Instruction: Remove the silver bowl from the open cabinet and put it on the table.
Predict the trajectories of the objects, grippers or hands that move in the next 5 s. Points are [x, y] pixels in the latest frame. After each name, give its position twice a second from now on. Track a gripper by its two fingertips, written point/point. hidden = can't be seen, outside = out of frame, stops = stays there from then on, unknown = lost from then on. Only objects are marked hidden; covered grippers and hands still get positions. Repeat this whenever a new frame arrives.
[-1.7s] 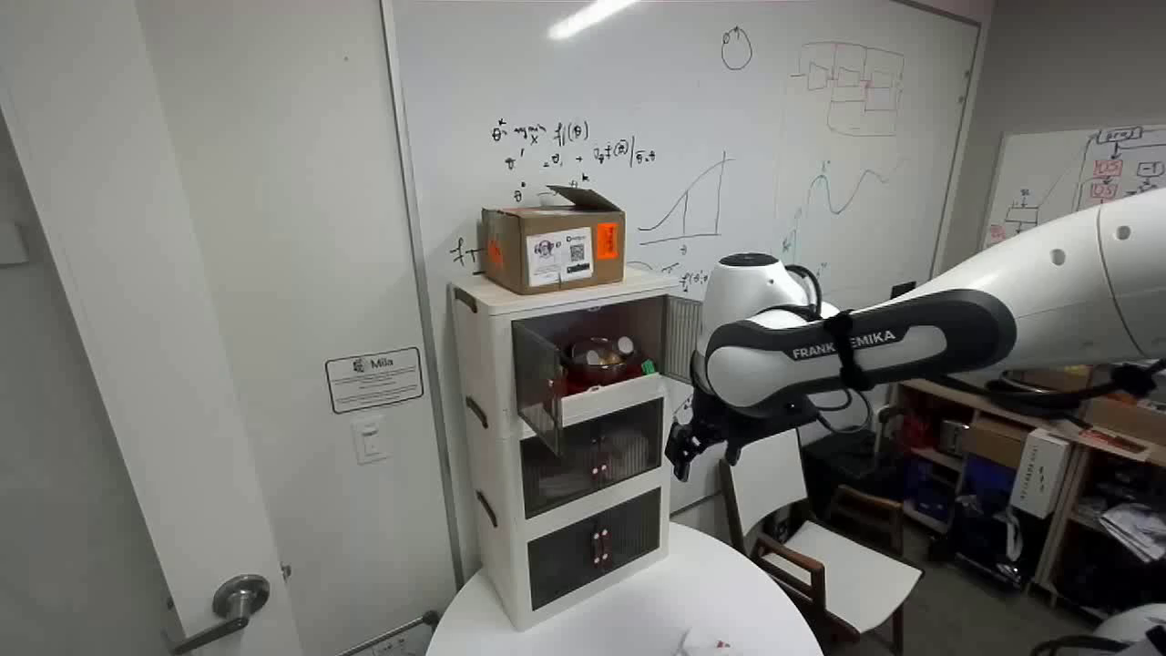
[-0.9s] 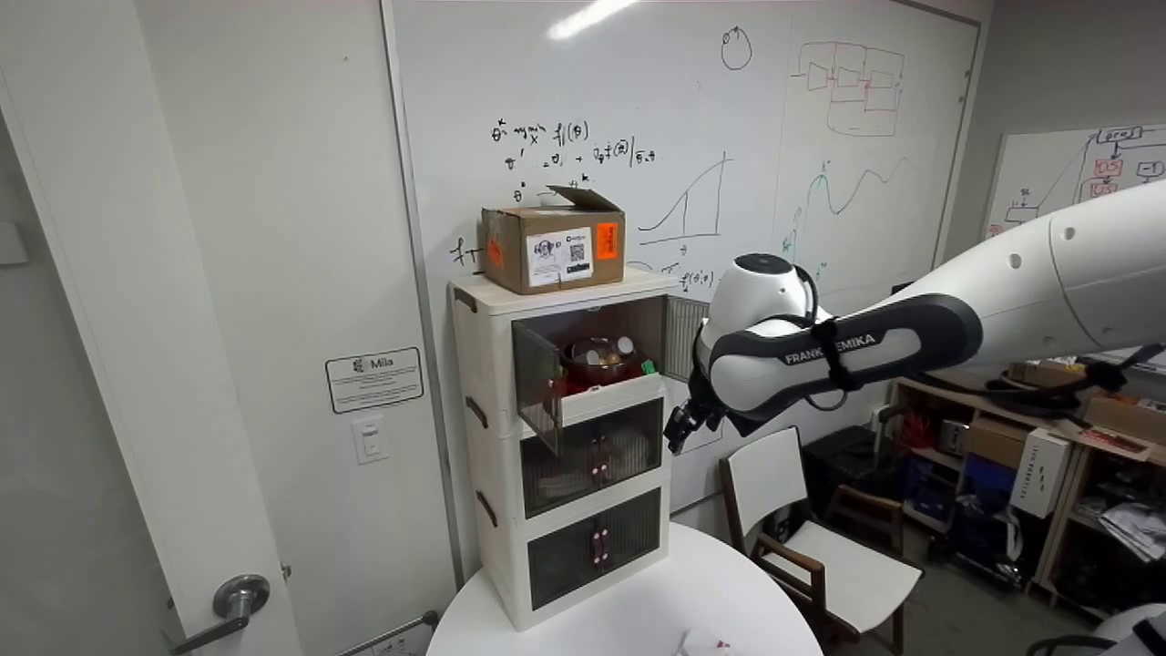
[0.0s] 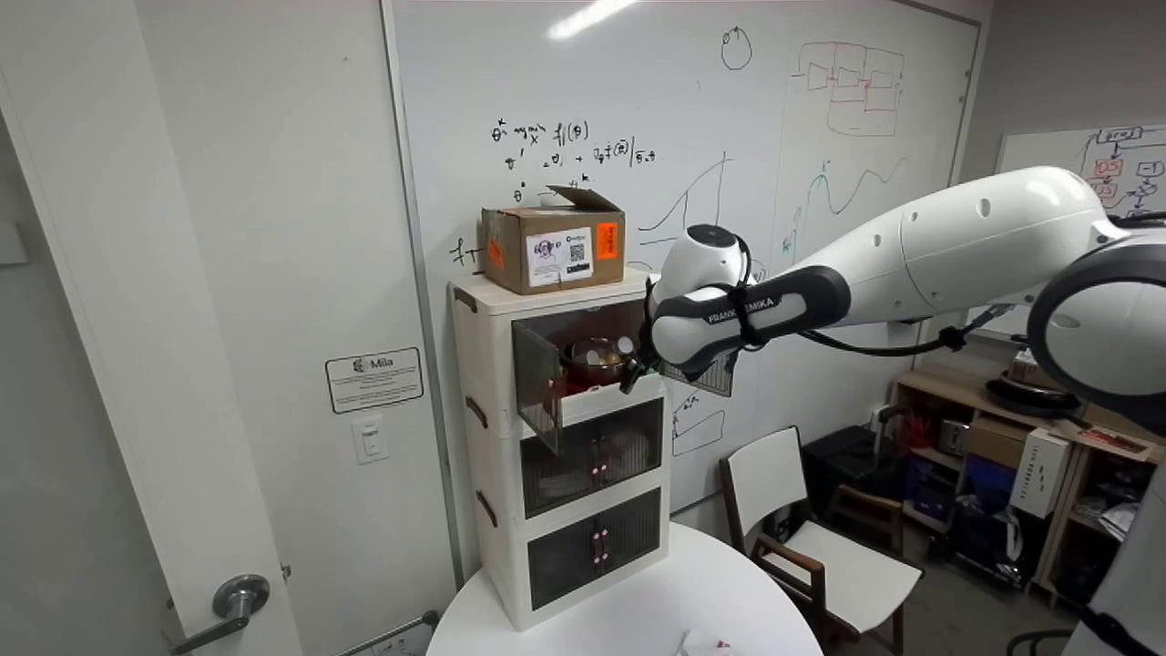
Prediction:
gripper: [652, 366]/[625, 389] [656, 383]/[627, 405] [646, 396]/[624, 422] [644, 376]/[629, 408] [634, 369]/[620, 402] [634, 367]/[619, 399] [634, 367]/[618, 399] [634, 367]/[618, 399] [635, 368]/[619, 400] [627, 377]/[604, 403] [626, 375]/[602, 398]

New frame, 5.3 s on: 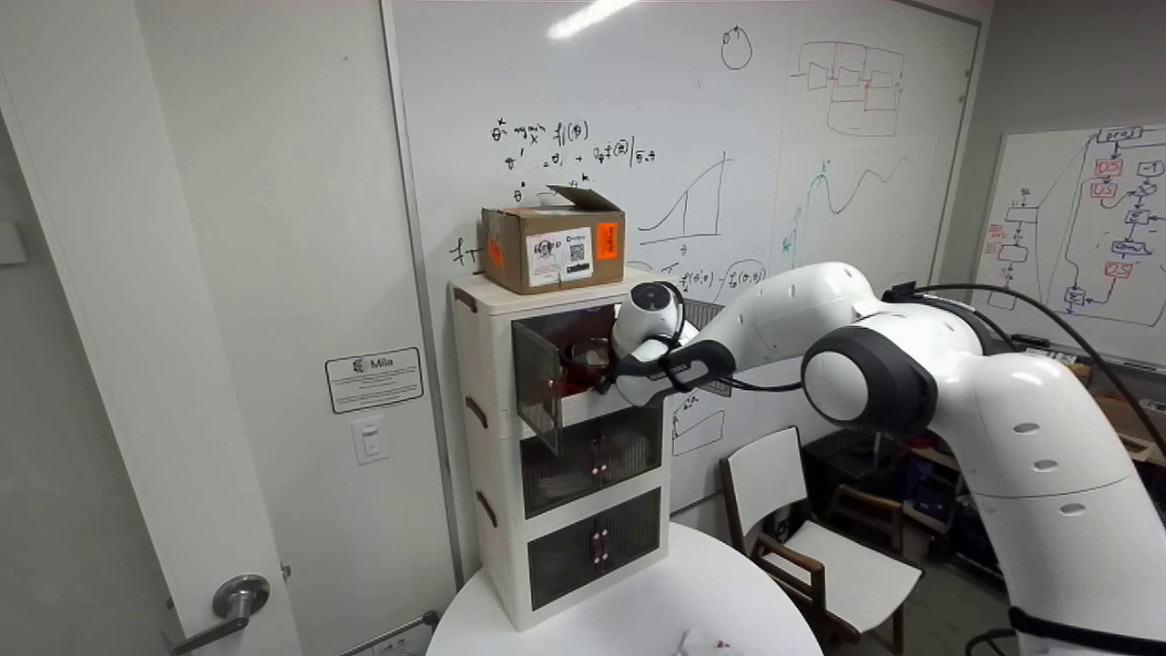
silver bowl with eggs: [601, 361] [601, 361] [601, 361] [601, 361] [604, 359] [609, 356] [611, 354] [607, 350] [608, 342] [619, 336] [623, 363]
gripper: [627, 368]/[604, 391] [622, 362]/[602, 388] [618, 357]/[603, 385] [623, 342]/[609, 372] [616, 357]/[606, 381] [607, 367]/[604, 374] [604, 368]/[603, 372] [593, 367]/[592, 370] [601, 360]/[600, 363] [618, 345]/[617, 349] [617, 371]/[616, 375]

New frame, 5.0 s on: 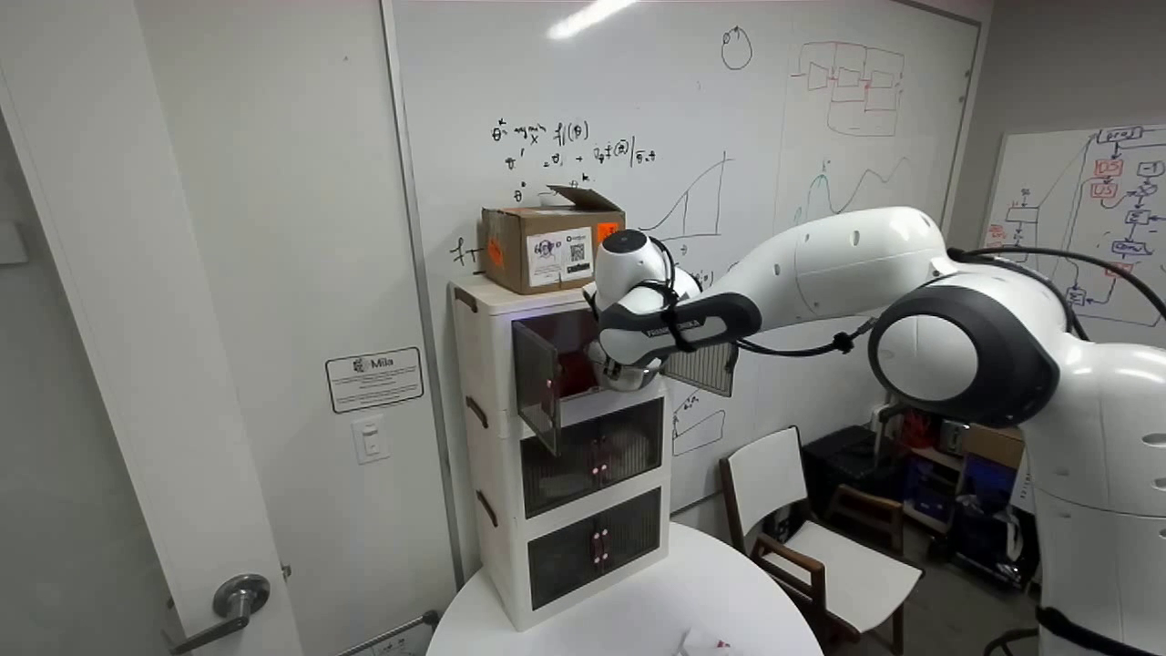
silver bowl with eggs: [623, 363] [661, 403] [685, 461] [700, 495] [700, 511] [702, 548] [700, 591] [689, 607] [683, 609] [680, 600] [678, 590]
gripper: [617, 371]/[616, 375] [644, 412]/[643, 416] [660, 473]/[657, 477] [675, 512]/[673, 517] [674, 512]/[672, 517] [679, 565]/[677, 570] [679, 613]/[678, 617] [667, 635]/[666, 640] [663, 642]/[662, 647] [663, 629]/[661, 633] [660, 613]/[659, 617]

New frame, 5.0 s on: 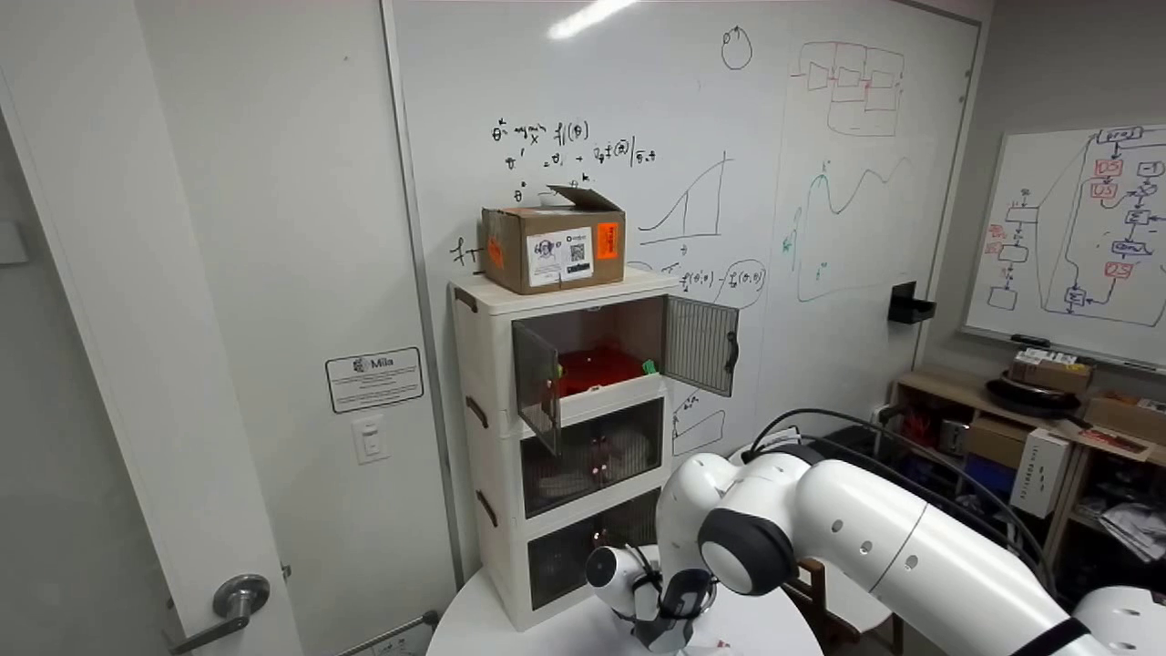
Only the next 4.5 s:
gripper: [660, 613]/[659, 617] [657, 613]/[656, 617] [655, 606]/[648, 624] [639, 575]/[618, 606] [655, 588]/[630, 613] [689, 566]/[661, 588] [692, 514]/[663, 534] [683, 465]/[657, 485] [691, 422]/[664, 440] [693, 397]/[665, 414]

